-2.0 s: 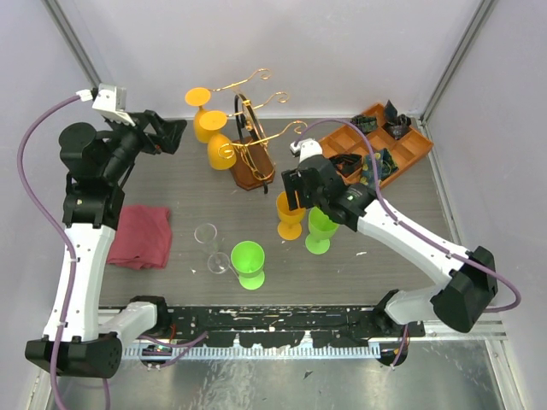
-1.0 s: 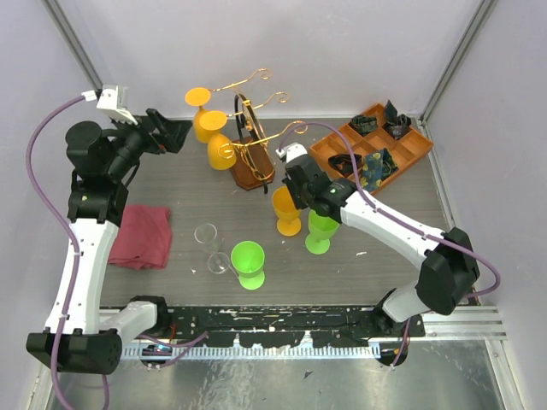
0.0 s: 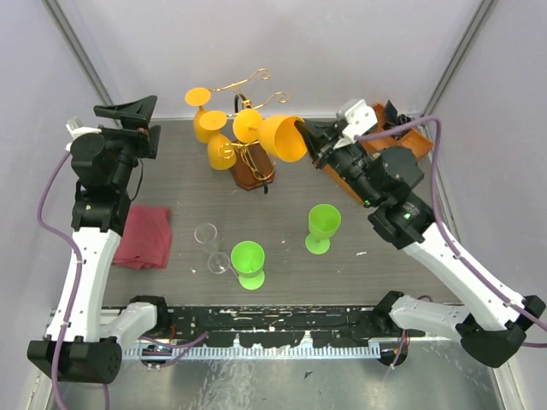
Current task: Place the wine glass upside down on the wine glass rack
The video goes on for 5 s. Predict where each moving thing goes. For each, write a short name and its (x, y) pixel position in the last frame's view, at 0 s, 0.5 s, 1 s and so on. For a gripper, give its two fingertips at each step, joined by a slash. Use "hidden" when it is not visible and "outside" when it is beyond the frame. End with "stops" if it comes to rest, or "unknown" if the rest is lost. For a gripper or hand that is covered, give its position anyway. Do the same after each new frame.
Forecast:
orange wine glass: (272, 135) (235, 117) (204, 122) (180, 135) (172, 141) (173, 139) (173, 136) (176, 126) (175, 142) (187, 155) (204, 170)
robot's left gripper: (158, 124)/(153, 97) (156, 129)/(141, 101) (168, 132)/(154, 107) (168, 131)/(156, 109) (165, 126)/(160, 117) (166, 126)/(161, 117) (164, 119)/(164, 119) (162, 105)/(162, 105) (160, 104)/(160, 104) (187, 133)/(187, 133) (209, 151)/(209, 151)
robot's right gripper: (297, 120)/(298, 120) (259, 106)/(260, 106) (224, 109)/(224, 109) (198, 126)/(199, 125) (192, 131)/(192, 130) (191, 130)/(191, 130) (192, 128)/(192, 128) (204, 145)/(219, 130) (267, 144)/(288, 131) (289, 157)/(308, 147) (297, 158)/(315, 148)

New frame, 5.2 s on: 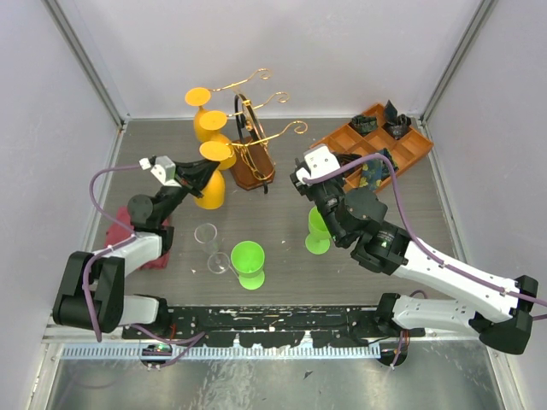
orange wine glass: (212, 178) (225, 181) (231, 172) (230, 168) (225, 168) (223, 171) (228, 173) (234, 170) stops
robot's left gripper: (216, 158)/(216, 158) (232, 163)/(232, 163) (238, 154)/(238, 154) (233, 147)/(233, 147) (225, 149)/(225, 149) (225, 153)/(225, 153) (232, 157)/(233, 157) (222, 156)/(238, 167) (195, 158)/(220, 166) (163, 162)/(191, 161) (152, 165)/(181, 163)
robot's right gripper: (297, 158)/(315, 149) (298, 159)/(316, 149) (300, 159)/(318, 149) (301, 159)/(320, 149) (302, 161)/(320, 151) (302, 162)/(320, 152) (298, 164)/(319, 153) (291, 165)/(318, 150) (284, 113)/(323, 98) (269, 119)/(300, 102) (272, 114)/(302, 97)

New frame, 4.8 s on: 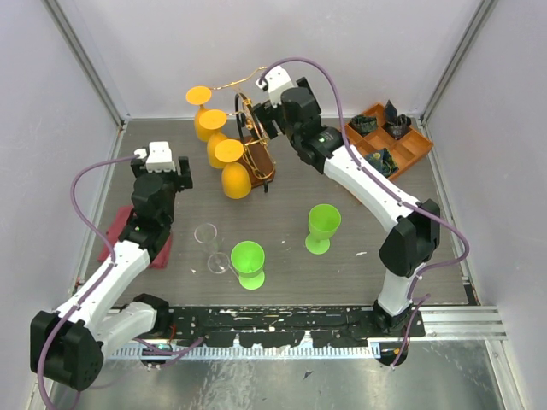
orange wine glass: (233, 171) (233, 171) (229, 171) (214, 173) (196, 171) (185, 168) stops
gold wire glass rack: (251, 141) (251, 141) (250, 141) (246, 143) (241, 145) stops
orange wine glass: (203, 116) (203, 116) (204, 114) (206, 109) (210, 107) stops
orange wine glass: (219, 142) (219, 142) (217, 140) (210, 138) (204, 136) stops
robot's left gripper: (153, 163)/(182, 161) (151, 167)/(180, 165) (150, 168)/(180, 167) (146, 162)/(176, 161) (122, 148)/(157, 144) (134, 142)/(169, 144) (168, 131)/(202, 145) (234, 166)/(252, 189) (282, 195)/(296, 221) (307, 190)/(324, 211) (312, 192)/(327, 211)
robot's right gripper: (272, 118)/(301, 101) (267, 122)/(295, 104) (262, 129)/(289, 112) (250, 140)/(276, 122) (232, 150)/(257, 130) (221, 153)/(246, 133) (245, 140)/(274, 122) (312, 115)/(349, 108) (339, 116)/(378, 114) (387, 119)/(431, 126) (392, 123)/(437, 131)

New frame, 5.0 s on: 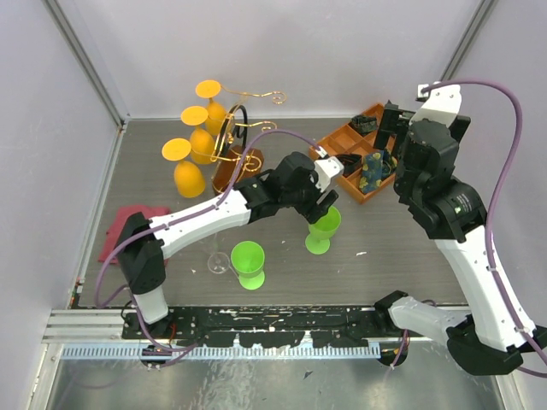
green wine glass: (322, 228) (322, 228) (321, 230) (318, 228) (315, 183) (291, 142) (287, 127) (285, 125) (283, 124) stops
robot's left gripper: (311, 193)/(326, 211) (310, 204)/(318, 214) (314, 211)/(316, 213) (315, 215)/(315, 215) (306, 159)/(306, 159) (272, 139)/(272, 139) (267, 130)/(267, 130) (264, 130)/(264, 130) (261, 129)/(261, 129) stops
robot's right gripper: (393, 123)/(438, 131) (400, 126)/(446, 136) (395, 126)/(440, 135) (393, 126)/(437, 134) (360, 117)/(400, 121) (332, 96)/(352, 105) (308, 106)/(320, 118) (290, 106)/(297, 118) (285, 102)/(289, 113) (281, 102)/(282, 110) (281, 102)/(281, 106)

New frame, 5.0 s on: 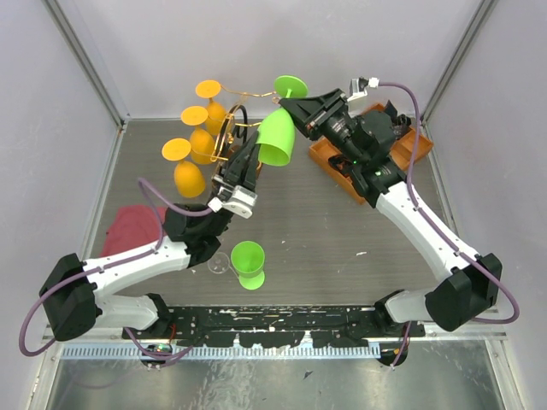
green wine glass: (279, 124) (284, 125) (305, 127) (310, 141) (293, 141) (286, 127) (280, 118) (275, 115) (273, 113) (278, 114) (283, 119)
robot's left gripper: (260, 133)/(261, 133) (247, 146)/(266, 158) (227, 131)/(255, 146) (185, 90)/(222, 101) (179, 96)/(214, 107) (164, 93)/(198, 100) (165, 93)/(198, 99) (168, 90)/(199, 96) (168, 89)/(199, 95) stops
robot's right gripper: (280, 102)/(281, 106) (285, 100)/(286, 102) (319, 99)/(324, 100) (306, 134)/(310, 132) (288, 129)/(291, 127) (280, 113)/(284, 111) (277, 106)/(280, 104) (272, 107)/(275, 105) (268, 103)/(271, 101) (276, 99)/(279, 98) (282, 108)/(285, 107)

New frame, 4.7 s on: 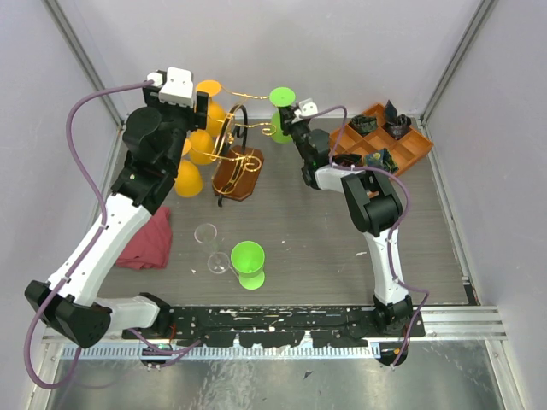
green wine glass: (249, 264) (249, 264) (249, 264) (249, 264) (249, 264) (249, 264) (249, 264) (249, 264) (252, 265) (263, 248) (278, 168)
robot's left gripper: (170, 87)/(201, 93) (170, 86)/(201, 92) (171, 87)/(202, 92) (171, 89)/(203, 94) (182, 104)/(214, 114) (241, 167)/(261, 190) (236, 213)/(251, 236) (237, 230)/(250, 253) (245, 244)/(247, 248) (255, 233)/(255, 233) (259, 157)/(259, 157)
robot's right gripper: (280, 104)/(284, 103) (281, 108)/(284, 107) (273, 112)/(276, 110) (275, 126)/(290, 119) (289, 129)/(310, 121) (318, 101)/(350, 97) (351, 104)/(388, 106) (354, 106)/(391, 108) (354, 106)/(392, 108) (352, 107)/(390, 109) (340, 90)/(375, 96)

